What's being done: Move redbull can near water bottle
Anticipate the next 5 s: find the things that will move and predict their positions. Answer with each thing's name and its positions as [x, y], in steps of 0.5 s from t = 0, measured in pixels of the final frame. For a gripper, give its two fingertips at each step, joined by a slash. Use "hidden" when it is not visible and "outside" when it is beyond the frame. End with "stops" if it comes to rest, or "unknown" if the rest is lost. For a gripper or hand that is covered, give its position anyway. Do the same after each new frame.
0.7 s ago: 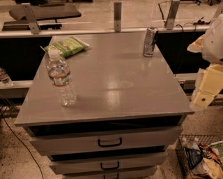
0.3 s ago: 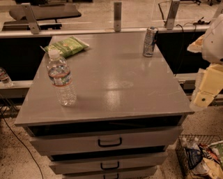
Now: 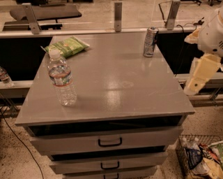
silver and blue Red Bull can: [150, 42] [150, 42] [150, 42] [150, 42] [150, 42] [150, 42] [150, 42] [150, 42] [150, 42] [150, 39] [149, 33]
robot gripper: [189, 92]/[186, 40] [174, 74]/[179, 31] [160, 63]/[170, 28] [149, 56]/[161, 28] [144, 51]/[154, 30] [142, 48]/[151, 30] [141, 46]/[150, 30] [140, 46]/[149, 30] [137, 46]/[146, 31] [138, 39]/[145, 33] [138, 32]/[144, 26]

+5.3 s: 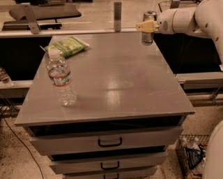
silver and blue Red Bull can: [148, 28] [141, 36] [129, 45] [114, 54] [100, 62] [95, 66] [91, 69] [88, 74] [84, 78] [86, 80] [86, 80]
robot gripper: [138, 27]/[144, 21] [129, 36]/[135, 29] [117, 45]/[122, 37] [103, 54]/[107, 45] [89, 63]/[92, 53] [84, 67]/[86, 57] [79, 71]/[79, 60] [77, 77]/[76, 65] [74, 83]/[72, 69] [81, 90]/[75, 63] [88, 88]/[82, 56]

